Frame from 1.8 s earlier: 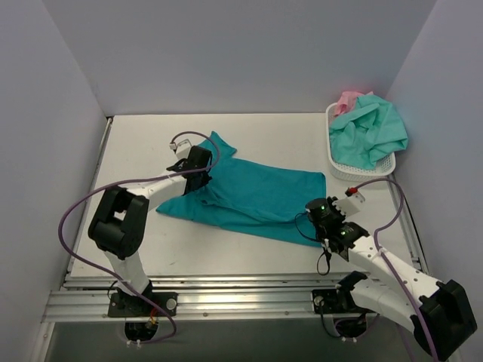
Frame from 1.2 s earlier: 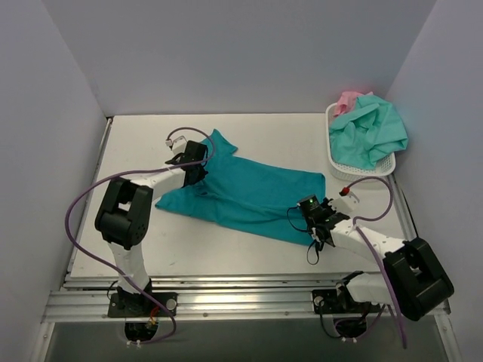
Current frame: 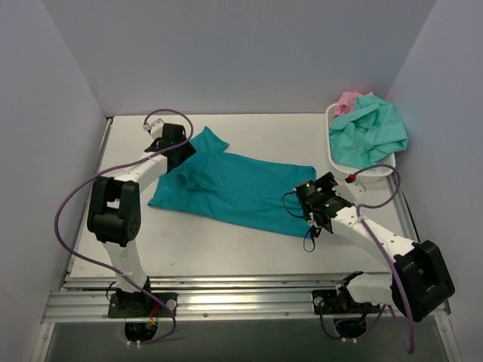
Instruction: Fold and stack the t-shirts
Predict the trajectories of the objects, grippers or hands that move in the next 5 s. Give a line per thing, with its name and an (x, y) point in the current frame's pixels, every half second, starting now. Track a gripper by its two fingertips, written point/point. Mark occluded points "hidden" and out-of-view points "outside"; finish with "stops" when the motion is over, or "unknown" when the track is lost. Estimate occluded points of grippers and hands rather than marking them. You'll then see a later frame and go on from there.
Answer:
left gripper: (183, 141)/(195, 152) (169, 98)/(182, 112) (172, 95)/(188, 113) (188, 108)/(202, 123) (211, 127)/(220, 135) (204, 136)/(208, 139) (191, 139)/(195, 141) (181, 142)/(184, 143) (181, 141)/(184, 142) (181, 140)/(184, 141) (179, 137)/(182, 138)
right gripper: (300, 189)/(331, 173) (296, 173)/(326, 158) (300, 166)/(327, 152) (306, 166)/(331, 153) (311, 170)/(336, 156) (301, 164)/(322, 153) (290, 157)/(305, 148) (279, 151)/(289, 145) (282, 152)/(288, 148) (285, 151)/(288, 149) (286, 150)/(289, 148)

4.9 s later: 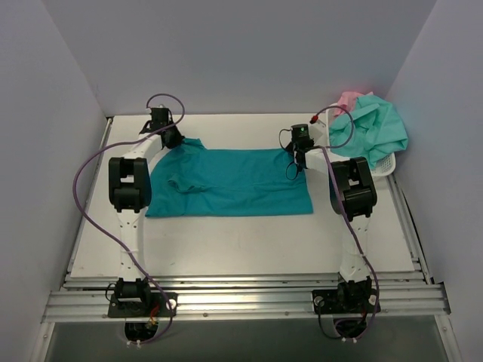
left gripper: (180, 140)/(183, 141) (177, 124)/(180, 126) (173, 133)/(177, 135) (168, 152)/(171, 154) (167, 165)/(171, 169) (165, 163)/(173, 172) (156, 149)/(171, 167) (146, 139)/(167, 162) (142, 143)/(164, 166) (136, 143)/(159, 165) (131, 143)/(156, 165)
right gripper: (286, 150)/(289, 148) (286, 149)/(289, 147) (287, 150)/(290, 148) (286, 163)/(289, 161) (284, 180)/(289, 174) (281, 183)/(292, 167) (260, 170)/(273, 146) (227, 159)/(238, 134) (206, 166)/(214, 141) (192, 171)/(197, 146) (183, 176)/(188, 158)

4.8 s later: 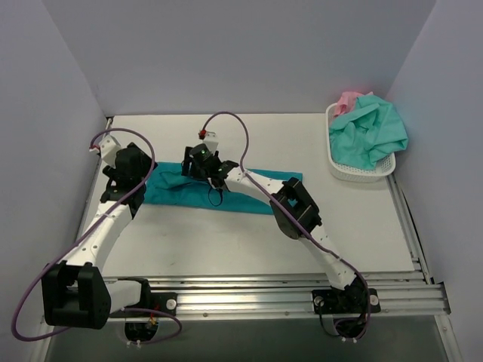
left gripper: (133, 143)/(157, 164) (130, 143)/(155, 166) (127, 144)/(153, 166) (126, 144)/(152, 166) (125, 145)/(152, 167) stops
right gripper: (183, 173)/(188, 149) (183, 179)/(188, 169) (183, 197)/(190, 194) (172, 209)/(192, 207) (165, 180)/(203, 176) (161, 173)/(200, 168) (165, 183)/(191, 178) (172, 192)/(182, 189) (174, 198)/(178, 196) (173, 204)/(178, 202) (174, 205)/(182, 201)

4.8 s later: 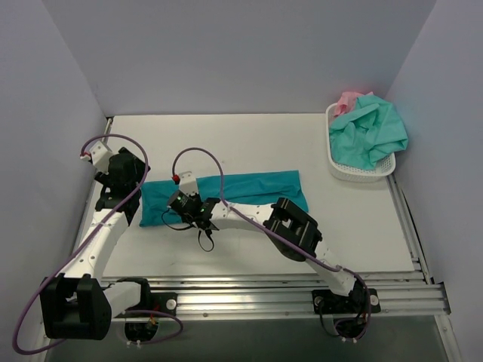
left gripper: (123, 147)/(150, 168) (123, 147)/(150, 168) (123, 147)/(150, 168) (123, 147)/(150, 168) (123, 147)/(150, 169) (121, 148)/(149, 168) (118, 148)/(146, 167) (123, 149)/(150, 169) (137, 160)/(154, 175) (141, 175)/(151, 183) (144, 180)/(150, 185)
right gripper: (175, 208)/(180, 206) (172, 201)/(184, 196) (168, 194)/(188, 186) (165, 187)/(192, 177) (166, 197)/(179, 192) (162, 211)/(167, 209) (153, 217)/(179, 206) (153, 212)/(193, 196) (183, 192)/(228, 182) (209, 186)/(256, 180) (215, 181)/(262, 178)

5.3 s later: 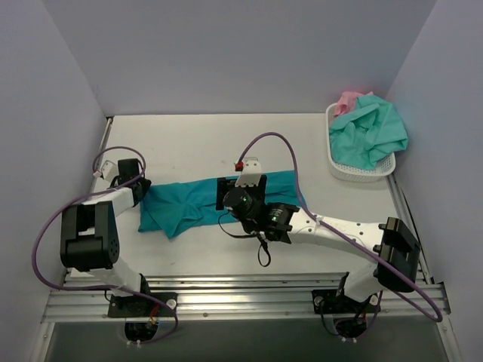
dark teal t-shirt: (220, 201) (213, 197) (206, 181) (214, 177) (220, 180) (227, 183) stops
left gripper: (146, 183)/(149, 186) (145, 172)/(148, 175) (155, 136)/(158, 139) (192, 113)/(195, 117) (206, 108)/(220, 116) (221, 102)/(244, 115) (211, 111)/(238, 126) (183, 132)/(208, 149) (167, 156)/(191, 175) (178, 186)/(199, 206) (188, 200)/(209, 219)
right gripper: (219, 179)/(265, 176) (224, 173)/(269, 172) (232, 168)/(275, 169) (240, 167)/(282, 169) (242, 168)/(284, 171) (244, 170)/(287, 173) (245, 173)/(288, 176) (247, 177)/(287, 181) (247, 191)/(282, 191) (246, 224)/(266, 210) (245, 243)/(258, 221)

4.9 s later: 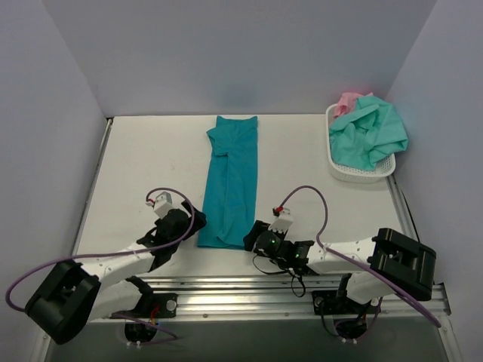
dark teal t-shirt: (230, 183) (230, 183) (230, 183) (231, 184) (237, 195) (240, 193) (241, 182) (241, 175) (240, 173) (239, 168) (238, 163)
left gripper: (186, 201)/(206, 221) (195, 199)/(217, 214) (191, 212)/(213, 227) (203, 236)/(209, 241) (208, 247)/(211, 250) (209, 237)/(212, 240) (213, 217)/(216, 220) (213, 200)/(216, 204) (219, 184)/(223, 189) (217, 167)/(227, 179) (215, 150)/(231, 169)
right gripper: (245, 244)/(258, 222) (245, 241)/(259, 220) (240, 238)/(254, 219) (246, 240)/(252, 232) (251, 251)/(254, 247) (252, 252)/(256, 249) (245, 233)/(249, 230) (234, 213)/(238, 210) (232, 199)/(239, 197) (240, 181)/(262, 186) (248, 163)/(285, 174)

